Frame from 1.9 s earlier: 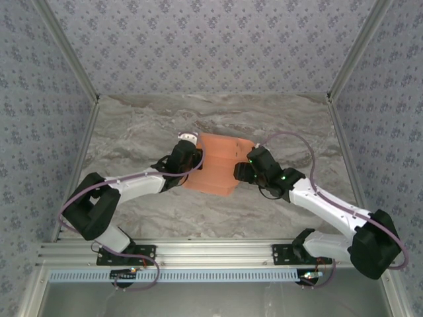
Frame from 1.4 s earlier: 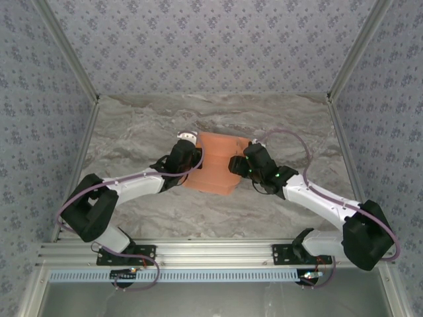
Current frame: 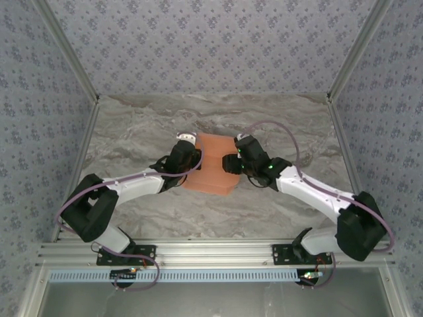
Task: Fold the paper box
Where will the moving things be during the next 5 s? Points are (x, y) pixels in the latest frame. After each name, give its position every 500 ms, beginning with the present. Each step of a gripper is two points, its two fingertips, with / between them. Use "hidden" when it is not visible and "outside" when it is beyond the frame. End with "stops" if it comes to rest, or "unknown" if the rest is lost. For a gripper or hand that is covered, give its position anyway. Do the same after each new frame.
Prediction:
robot's right gripper: (226, 161)/(237, 160) (253, 148)/(265, 146) (251, 147)/(257, 147) (238, 150)/(244, 148) (230, 153)/(238, 151) (224, 153)/(233, 149) (224, 157)/(232, 152) (224, 154)/(233, 149) (228, 150)/(234, 148) (234, 146)/(237, 146) (235, 147)/(238, 146)

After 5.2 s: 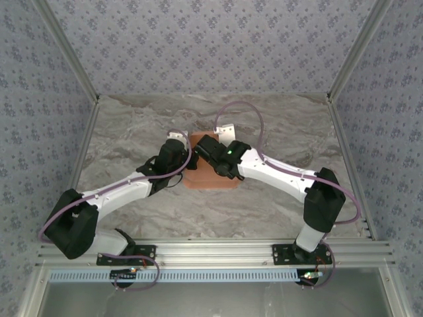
orange paper box: (210, 160) (209, 160) (213, 166) (219, 174) (229, 183) (232, 185) (231, 185) (230, 185) (226, 184) (222, 180) (222, 178)
robot's left gripper: (195, 151)/(196, 151) (194, 151)/(194, 151) (194, 151)/(194, 151) (203, 156)/(204, 156) (220, 164)/(221, 165) (224, 164)/(224, 164) (224, 165)/(225, 165) (223, 165)/(224, 166) (222, 161)/(222, 161) (209, 165)/(210, 166) (217, 168)/(218, 170)
robot's right gripper: (235, 147)/(238, 147) (225, 148)/(240, 145) (224, 139)/(242, 135) (244, 139)/(260, 138) (247, 157)/(260, 158) (241, 161)/(253, 162) (238, 164)/(249, 163) (238, 162)/(251, 160) (259, 151)/(274, 150) (263, 157)/(278, 157) (263, 164)/(279, 164)

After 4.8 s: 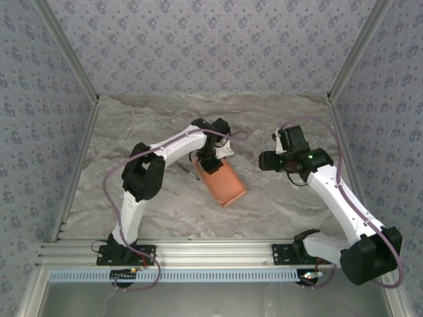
orange paper box: (219, 178) (227, 178) (228, 176) (229, 174) (229, 173) (229, 172) (228, 171) (228, 170) (227, 169) (225, 169) (222, 171)
robot's left gripper: (211, 171)/(211, 172) (217, 166)/(220, 171) (221, 162)/(225, 170) (222, 161)/(226, 167) (224, 162)/(225, 163) (225, 162)/(225, 162) (225, 159)/(225, 159) (227, 158)/(227, 159) (228, 157)/(228, 158) (226, 156)/(227, 162) (227, 152)/(229, 163)
robot's right gripper: (263, 161)/(279, 161) (265, 166)/(281, 166) (269, 170)/(284, 172) (265, 170)/(280, 172) (265, 172)/(279, 173) stops

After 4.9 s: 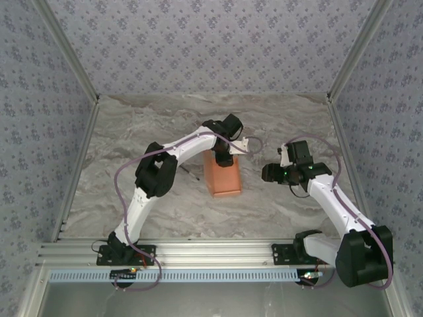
orange paper box: (222, 171) (224, 171) (212, 156) (199, 148) (180, 165) (171, 172) (165, 178) (165, 178) (165, 172) (185, 162) (218, 151)
small dark pen-like item: (188, 171) (188, 171) (188, 171) (189, 171) (190, 172) (190, 172) (190, 172) (190, 172) hidden hidden (199, 166)
robot's left gripper: (226, 154)/(227, 163) (229, 153)/(231, 165) (235, 138)/(240, 149) (234, 125)/(241, 135) (234, 128)/(242, 136) (200, 129)/(212, 136) (155, 143)/(170, 144) (154, 142)/(169, 143) (152, 140)/(168, 141) (162, 133)/(177, 137) (191, 133)/(203, 146)
robot's right gripper: (265, 174)/(279, 176) (258, 178)/(272, 180) (252, 180)/(264, 182) (246, 184)/(258, 185) (248, 183)/(260, 184) (240, 181)/(253, 180) (196, 196)/(206, 193) (185, 202)/(191, 202) (189, 195)/(189, 195) (216, 171)/(216, 171) (250, 161)/(251, 161)

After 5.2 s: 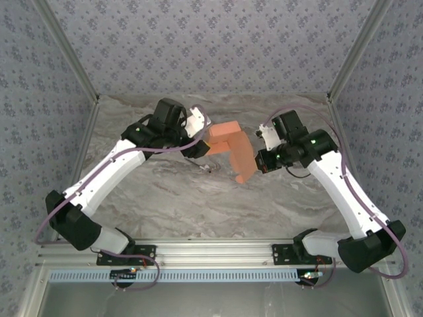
orange paper box: (231, 147) (237, 145) (240, 144) (239, 145) (238, 146) (238, 146) (236, 148) (229, 143) (231, 142) (232, 141) (236, 145)
robot's left gripper: (197, 132)/(208, 146) (209, 131)/(217, 147) (214, 131)/(220, 146) (199, 134)/(206, 149) (209, 132)/(216, 148) (220, 131)/(223, 141) (217, 135)/(222, 142) (202, 138)/(209, 139) (204, 140)/(210, 140) (205, 141)/(210, 140) (202, 143)/(210, 142)
robot's right gripper: (258, 164)/(258, 164) (263, 162)/(263, 162) (264, 162)/(264, 162) (266, 162)/(266, 161) (265, 162)/(265, 162) (265, 162)/(265, 162) (262, 162)/(268, 160) (260, 152)/(275, 147) (253, 140)/(262, 135) (257, 134)/(257, 134) (260, 142)/(260, 142)

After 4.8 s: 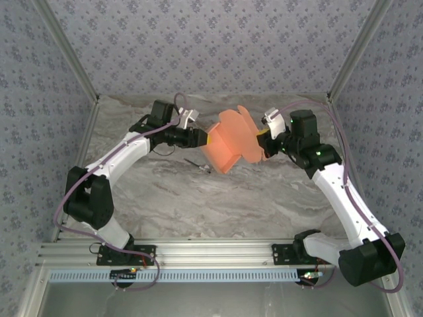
orange paper box: (233, 140) (241, 154) (244, 162) (241, 163) stops
robot's left gripper: (205, 142)/(210, 141) (193, 144)/(204, 143) (176, 152)/(189, 153) (177, 147)/(189, 153) (188, 155)/(193, 167) (196, 158)/(197, 170) (197, 162)/(197, 170) (196, 165)/(196, 167) (188, 164)/(188, 165) (225, 169)/(225, 169) (234, 172)/(234, 173)
robot's right gripper: (258, 136)/(258, 135) (263, 149)/(263, 149) (259, 150)/(259, 150) (247, 146)/(253, 140) (250, 135)/(262, 127) (256, 144)/(268, 137) (260, 145)/(272, 138) (261, 146)/(273, 139) (263, 148)/(275, 142) (272, 146)/(285, 143) (274, 150)/(288, 147)

